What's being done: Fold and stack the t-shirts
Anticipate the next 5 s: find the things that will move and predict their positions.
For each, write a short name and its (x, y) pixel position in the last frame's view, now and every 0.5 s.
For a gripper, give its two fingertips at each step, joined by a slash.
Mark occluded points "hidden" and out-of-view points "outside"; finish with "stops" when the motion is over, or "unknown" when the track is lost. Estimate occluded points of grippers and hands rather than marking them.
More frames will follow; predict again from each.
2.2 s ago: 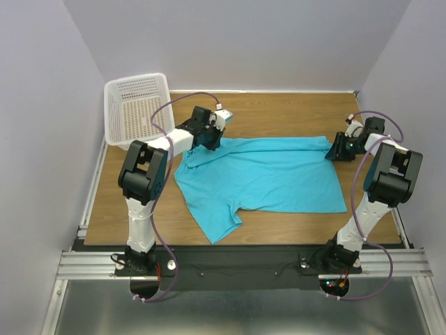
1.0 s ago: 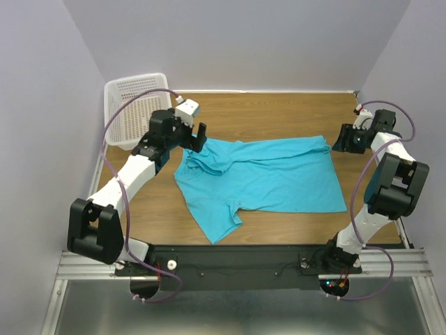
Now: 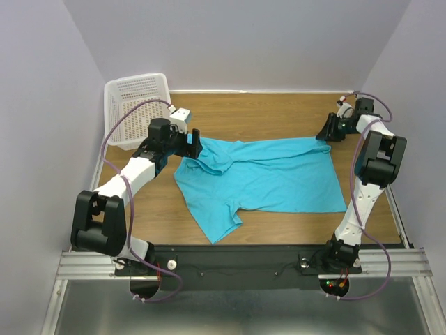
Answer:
turquoise t-shirt: (256, 180) (265, 173) (268, 170) (268, 170) (268, 170) (268, 170) (270, 170) (278, 167) stops
robot's left gripper: (184, 141)/(202, 147) (184, 141)/(202, 147) (186, 138)/(203, 144) (187, 136)/(204, 141) (190, 125)/(206, 127) (198, 131)/(215, 130) (193, 132)/(211, 130) (197, 128)/(214, 126) (207, 130)/(219, 128) (211, 130)/(216, 130) (208, 129)/(208, 129)
robot's right gripper: (317, 138)/(321, 139) (325, 130)/(325, 130) (328, 126)/(338, 127) (330, 136)/(330, 136) (328, 137)/(332, 138) (325, 137)/(330, 138) (329, 141)/(333, 141) (342, 140)/(345, 140) stops

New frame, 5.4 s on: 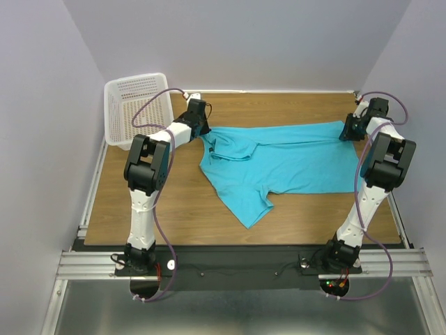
robot's left gripper: (202, 130)/(205, 129) (199, 115)/(209, 113) (203, 143)/(213, 142) (165, 128)/(184, 124) (167, 143)/(185, 139) (169, 146)/(186, 142) (171, 146)/(187, 142) (171, 147)/(188, 143) (180, 147)/(193, 144) (206, 129)/(217, 126) (205, 125)/(215, 123)
robot's right gripper: (343, 139)/(346, 140) (342, 139)/(346, 140) (335, 137)/(349, 139) (301, 132)/(311, 127) (254, 155)/(259, 154) (251, 156)/(258, 157) (250, 157)/(254, 158) (254, 159)/(254, 159) stops

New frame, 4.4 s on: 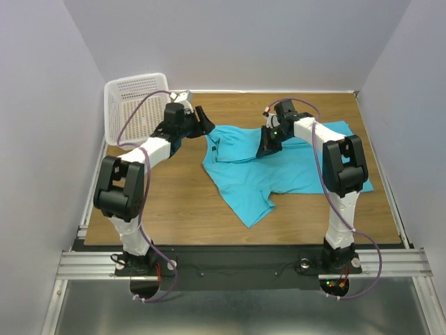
robot's left gripper: (202, 128)/(214, 125) (205, 126)/(215, 124) (208, 126)/(215, 125) (211, 127)/(211, 127) (207, 126)/(207, 126) (208, 126)/(208, 126) (205, 115)/(216, 113) (208, 126)/(215, 125) (221, 149)/(227, 147) (223, 159)/(230, 157) (223, 166)/(230, 164)
robot's right gripper: (257, 157)/(257, 157) (256, 159)/(256, 159) (256, 159)/(256, 159) (256, 159)/(256, 159) (262, 157)/(262, 157) (258, 156)/(267, 157) (267, 139)/(277, 136) (274, 153)/(280, 151) (277, 153)/(283, 151) (279, 151)/(284, 149) (280, 150)/(285, 148)

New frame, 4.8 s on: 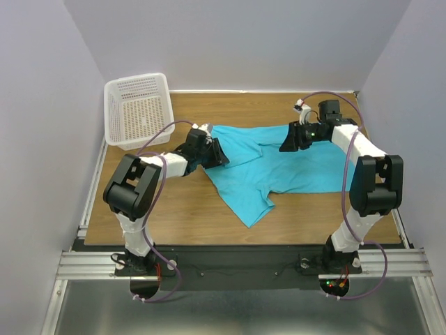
robot's left gripper: (222, 163)/(229, 161) (224, 165)/(230, 163) (231, 166)/(231, 166) (232, 167)/(234, 167) (215, 146)/(226, 145) (210, 126)/(218, 125) (208, 128)/(216, 127) (207, 128)/(214, 127) (203, 123)/(211, 122) (209, 106)/(219, 106) (203, 132)/(213, 134)
robot's right gripper: (279, 150)/(285, 148) (279, 150)/(285, 148) (279, 150)/(284, 148) (279, 150)/(284, 148) (280, 149)/(286, 148) (323, 127)/(331, 127) (334, 125)/(342, 126) (336, 129)/(343, 130) (337, 129)/(344, 130) (312, 136)/(317, 136) (253, 151)/(257, 149)

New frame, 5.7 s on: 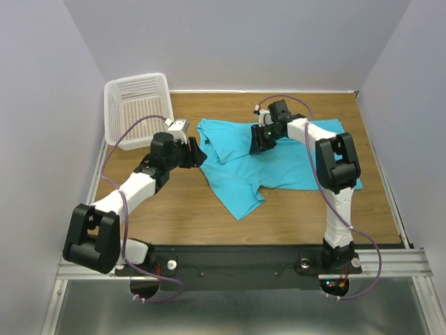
robot's left gripper: (196, 155)/(206, 156) (197, 156)/(207, 157) (199, 157)/(208, 158) (206, 161)/(215, 162) (215, 168)/(223, 167) (220, 162)/(227, 160) (220, 162)/(227, 160) (224, 161)/(226, 161) (231, 162)/(232, 162) (223, 164)/(228, 161) (210, 135)/(218, 134)
robot's right gripper: (250, 153)/(255, 153) (252, 151)/(252, 151) (252, 147)/(252, 147) (256, 147)/(265, 146) (263, 137)/(271, 136) (268, 142)/(275, 140) (270, 138)/(278, 137) stops

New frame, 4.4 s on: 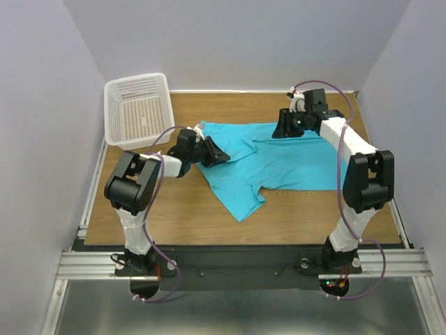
robot's left gripper: (227, 160)/(230, 157) (209, 147)/(217, 145) (209, 134)/(216, 133) (197, 119)/(205, 118) (195, 123)/(202, 122) (196, 123)/(203, 122) (197, 115)/(205, 115) (199, 121)/(205, 120) (203, 124)/(203, 124) stops
robot's right gripper: (273, 136)/(280, 136) (273, 136)/(280, 136) (274, 138)/(281, 138) (275, 137)/(283, 137) (279, 136)/(287, 136) (295, 133)/(303, 134) (312, 131)/(320, 132) (322, 130)/(330, 131) (335, 127)/(344, 129) (341, 133)/(349, 135) (342, 136)/(343, 136)

